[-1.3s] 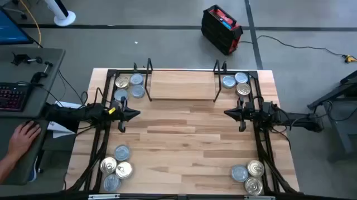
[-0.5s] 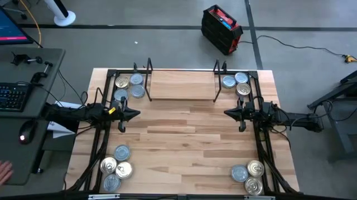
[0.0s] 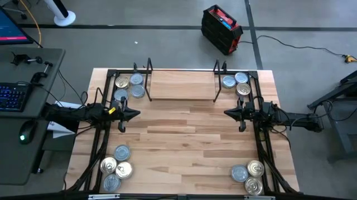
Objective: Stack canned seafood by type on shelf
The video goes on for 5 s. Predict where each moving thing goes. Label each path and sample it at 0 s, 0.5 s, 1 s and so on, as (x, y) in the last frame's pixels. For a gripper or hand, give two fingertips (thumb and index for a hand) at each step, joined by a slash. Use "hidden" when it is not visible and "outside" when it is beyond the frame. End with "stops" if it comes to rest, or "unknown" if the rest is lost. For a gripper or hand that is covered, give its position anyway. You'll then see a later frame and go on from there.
robot's left gripper: (140, 113)/(140, 113) (140, 113)/(140, 113) (140, 113)/(140, 113) (140, 113)/(140, 113) (140, 113)/(140, 113) (140, 113)/(140, 113) (134, 107)/(134, 107) (118, 89)/(118, 89) (119, 65)/(119, 65) (127, 75)/(127, 75) (132, 87)/(132, 87)

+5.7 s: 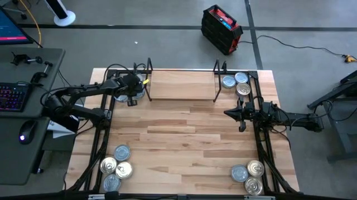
blue-grey seafood can: (138, 92) (136, 96) (136, 105) (150, 120) (170, 129) (184, 132) (189, 133) stops
robot's left gripper: (136, 91)/(136, 91) (131, 99)/(131, 99) (132, 107)/(132, 107) (150, 122)/(150, 122) (177, 132)/(177, 132) (193, 125)/(193, 125) (178, 104)/(178, 104) (174, 108)/(174, 108) (175, 117)/(175, 117) (186, 126)/(186, 126) (182, 133)/(182, 133)
robot's right gripper: (224, 112)/(224, 112) (224, 112)/(224, 112) (224, 112)/(224, 112) (224, 112)/(224, 112) (224, 112)/(224, 112) (224, 112)/(224, 112) (234, 99)/(234, 99) (203, 121)/(203, 121) (208, 129)/(208, 129) (202, 133)/(202, 133) (198, 134)/(198, 134)

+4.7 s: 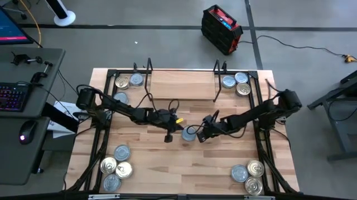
robot's left gripper: (184, 130)/(184, 130) (183, 134)/(183, 134) (182, 135)/(182, 135) (183, 136)/(183, 136) (187, 138)/(187, 138) (190, 137)/(190, 137) (169, 109)/(169, 109) (166, 107)/(166, 107) stops
robot's right gripper: (200, 134)/(200, 134) (196, 133)/(196, 133) (192, 130)/(192, 130) (192, 129)/(192, 129) (194, 124)/(194, 124) (194, 119)/(194, 119) (190, 128)/(190, 127) (188, 141)/(189, 132) (185, 139)/(187, 130) (184, 133)/(188, 125) (186, 136)/(190, 128)

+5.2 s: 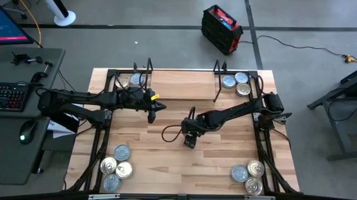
blue-grey seafood can: hidden hidden hidden hidden (198, 108) (197, 102) (196, 96) (197, 95) (198, 94) (199, 94) (201, 93)
robot's left gripper: (166, 107)/(166, 107) (166, 107)/(166, 107) (166, 107)/(166, 107) (167, 106)/(167, 106) (167, 107)/(167, 107) (166, 109)/(166, 109) (162, 104)/(162, 104) (162, 102)/(162, 102) stops
robot's right gripper: (187, 139)/(191, 131) (188, 137)/(190, 133) (198, 138)/(199, 135) (207, 136)/(210, 134) (198, 106)/(200, 107) (196, 97)/(197, 99) (194, 93)/(196, 99) (195, 92)/(197, 99) (196, 91)/(199, 99) (201, 89)/(204, 97) (205, 87)/(208, 95)

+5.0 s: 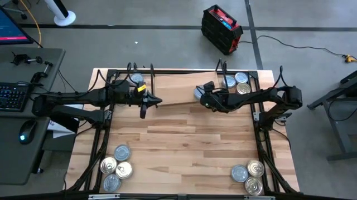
blue-grey seafood can: (201, 93) (201, 93) (201, 93) (201, 93) hidden hidden hidden hidden (202, 89) (206, 79) (207, 79)
robot's right gripper: (205, 87)/(208, 95) (202, 91)/(207, 98) (192, 93)/(197, 96) (192, 102)/(192, 102) (190, 101)/(190, 101) (188, 96)/(188, 96) (195, 99)/(195, 99) (198, 93)/(198, 93) (201, 90)/(201, 90) (207, 78)/(207, 78) (204, 77)/(204, 77)

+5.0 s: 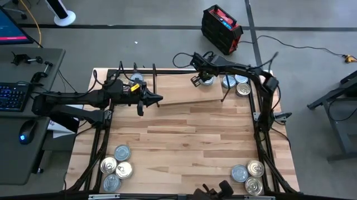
blue-grey seafood can: (207, 79) (207, 79) (207, 79) (207, 79) (205, 82) (204, 84) stops
hand on the right: outside outside (238, 180)/(247, 177) (240, 182)/(250, 179) (240, 190)/(250, 186) outside outside outside outside outside outside
robot's left gripper: (163, 98)/(163, 98) (155, 95)/(155, 95) (154, 98)/(154, 98) (154, 97)/(154, 97) (154, 96)/(154, 96) (153, 103)/(153, 103) (153, 110)/(153, 110) (153, 118)/(153, 118) (168, 136)/(168, 136) (167, 154)/(167, 154) (167, 155)/(166, 155)
robot's right gripper: (204, 77)/(204, 77) (219, 57)/(219, 57) (220, 54)/(220, 54) (222, 54)/(222, 54) (221, 60)/(221, 60) (219, 67)/(219, 67) (228, 62)/(228, 62) (216, 90)/(216, 90) (215, 128)/(215, 128) (208, 174)/(208, 174) (242, 188)/(242, 188)

